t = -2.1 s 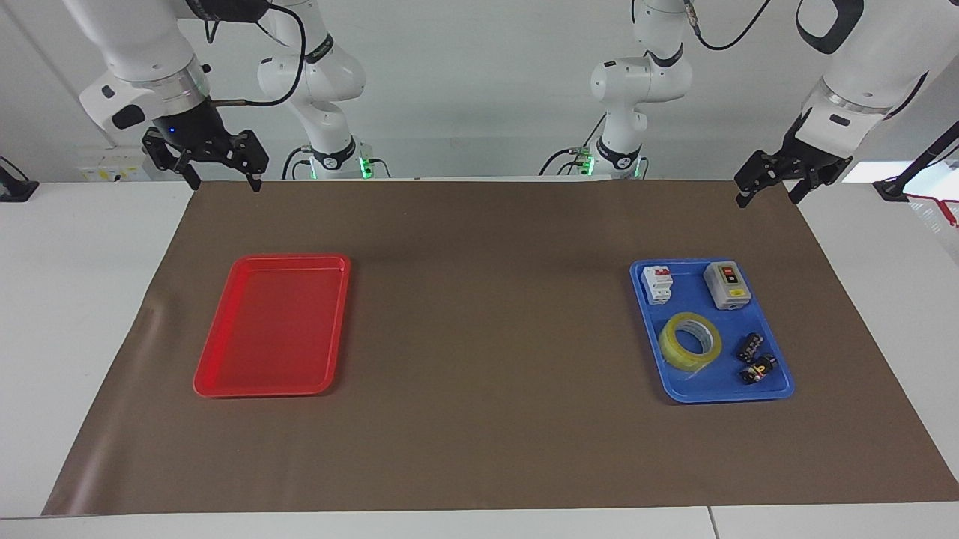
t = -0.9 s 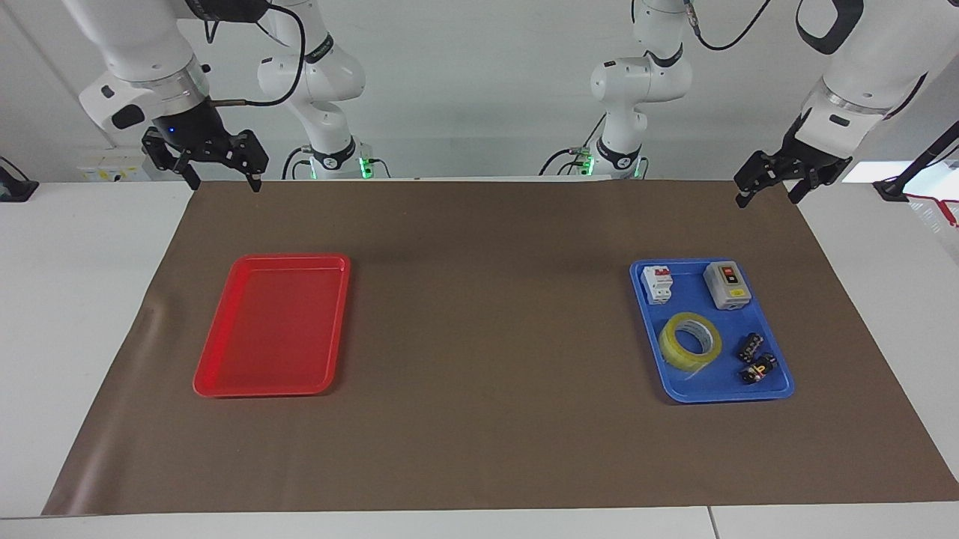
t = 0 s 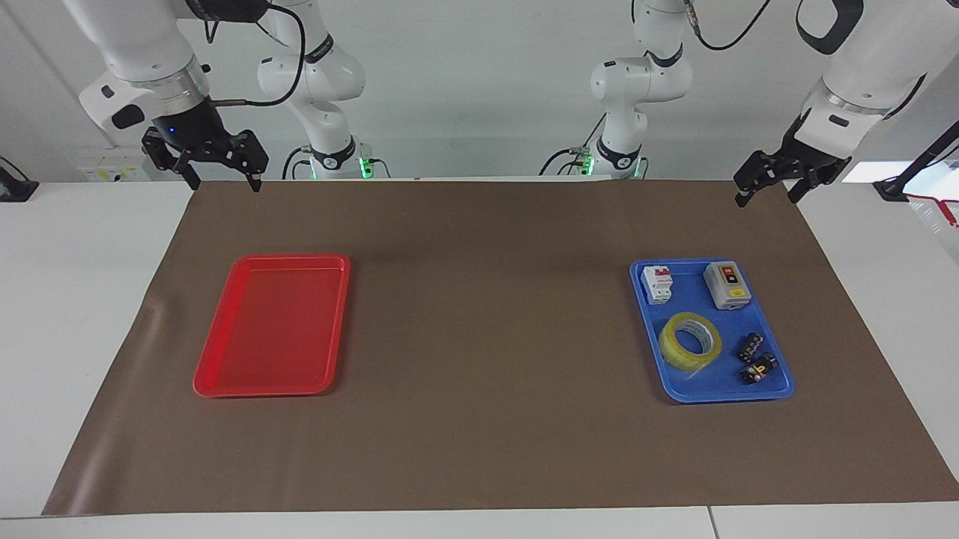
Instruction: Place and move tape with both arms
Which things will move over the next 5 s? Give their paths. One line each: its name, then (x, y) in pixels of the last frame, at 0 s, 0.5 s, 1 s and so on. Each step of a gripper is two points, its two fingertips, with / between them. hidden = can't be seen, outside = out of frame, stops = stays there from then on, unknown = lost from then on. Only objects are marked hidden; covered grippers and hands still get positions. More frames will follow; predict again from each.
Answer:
yellow tape roll: (691, 341) (691, 341) (691, 341) (691, 341) (691, 341) (691, 341) (693, 339) (686, 327) (600, 316) (518, 309) (488, 313)
robot's left gripper: (744, 202)/(792, 198) (744, 205)/(792, 201) (731, 242)/(779, 239) (714, 311)/(758, 307) (707, 337)/(747, 332) (693, 340)/(730, 335) (706, 342)/(715, 340) (717, 322)/(726, 320) (614, 313)/(624, 310) (526, 306)/(535, 303) (506, 311)/(514, 308)

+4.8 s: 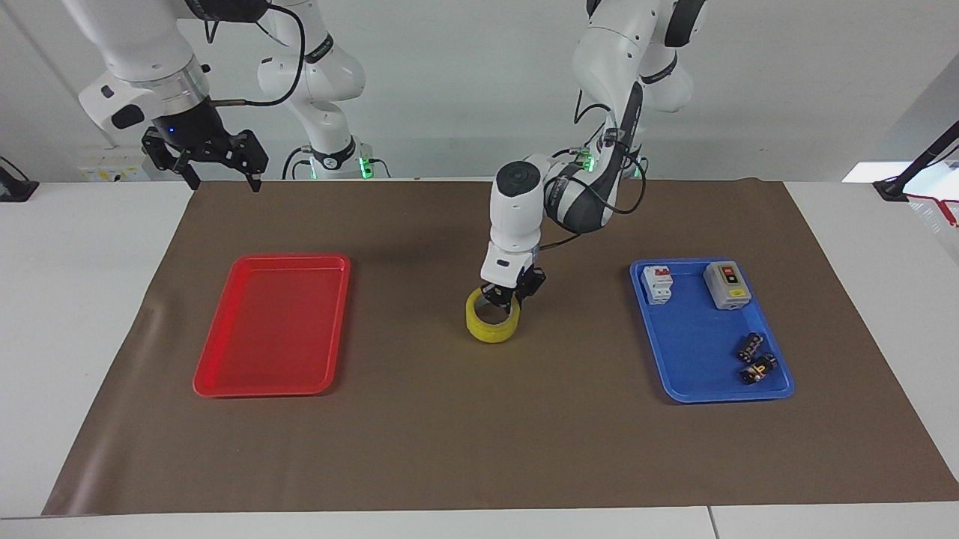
yellow tape roll: (491, 314) (481, 308) (478, 306) (477, 305) (477, 305) (477, 305) (477, 305) (477, 305) (477, 305) (477, 303) (447, 294)
robot's left gripper: (507, 311)/(516, 308) (499, 307)/(507, 304) (489, 302)/(498, 299) (494, 304)/(532, 293) (575, 295)/(617, 286) (677, 278)/(721, 268) (733, 244)/(780, 235) (758, 221)/(805, 214) (753, 221)/(800, 215) (748, 211)/(795, 205) (748, 208)/(795, 202)
robot's right gripper: (197, 185)/(254, 187) (197, 185)/(254, 187) (197, 185)/(254, 187) (197, 185)/(254, 187) (203, 188)/(259, 190) (289, 230)/(342, 222) (405, 281)/(450, 271) (440, 309)/(480, 297) (439, 315)/(474, 299) (448, 314)/(465, 307) (429, 306)/(438, 304)

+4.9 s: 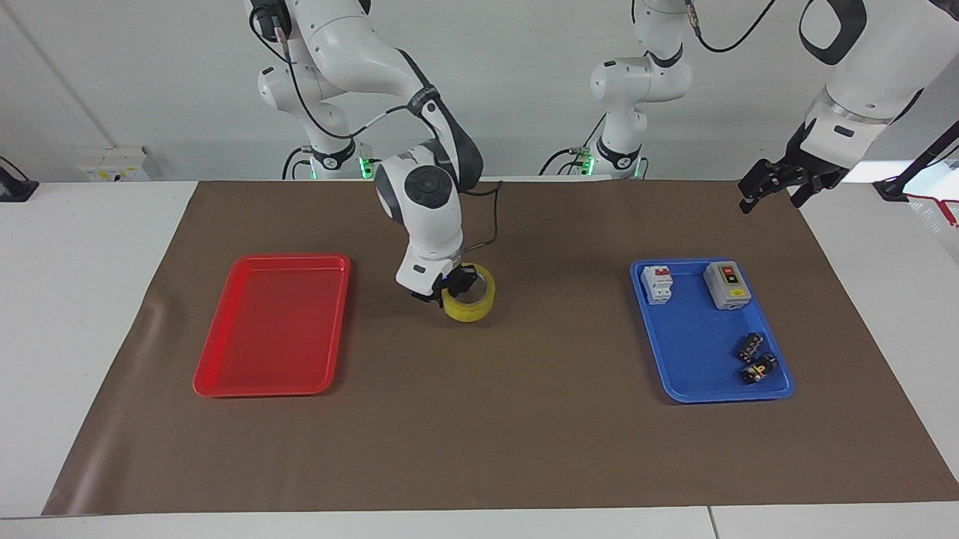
yellow tape roll: (468, 293) (347, 296) (281, 303) (274, 309) (281, 313) stops
robot's right gripper: (441, 306)/(450, 303) (317, 302)/(329, 299) (243, 322)/(254, 318) (251, 322)/(262, 319) (256, 327)/(266, 324) (228, 329)/(270, 321) (214, 271)/(267, 270) (180, 197)/(235, 204) stops

